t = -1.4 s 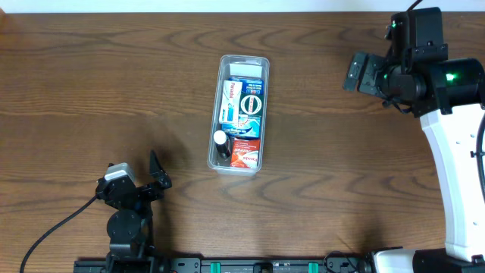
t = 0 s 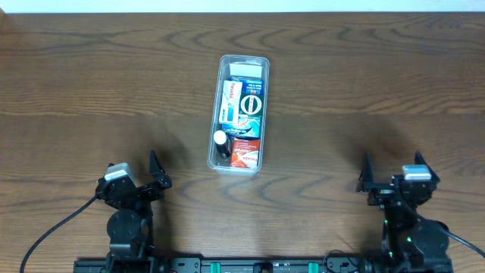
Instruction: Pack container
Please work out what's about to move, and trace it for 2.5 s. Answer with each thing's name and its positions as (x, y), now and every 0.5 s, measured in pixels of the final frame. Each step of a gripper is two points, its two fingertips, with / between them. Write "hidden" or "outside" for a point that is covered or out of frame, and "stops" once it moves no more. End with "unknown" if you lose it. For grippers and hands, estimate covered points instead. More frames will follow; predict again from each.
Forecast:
robot's right gripper: (368, 153)/(414, 152) (357, 152)/(400, 151) stops

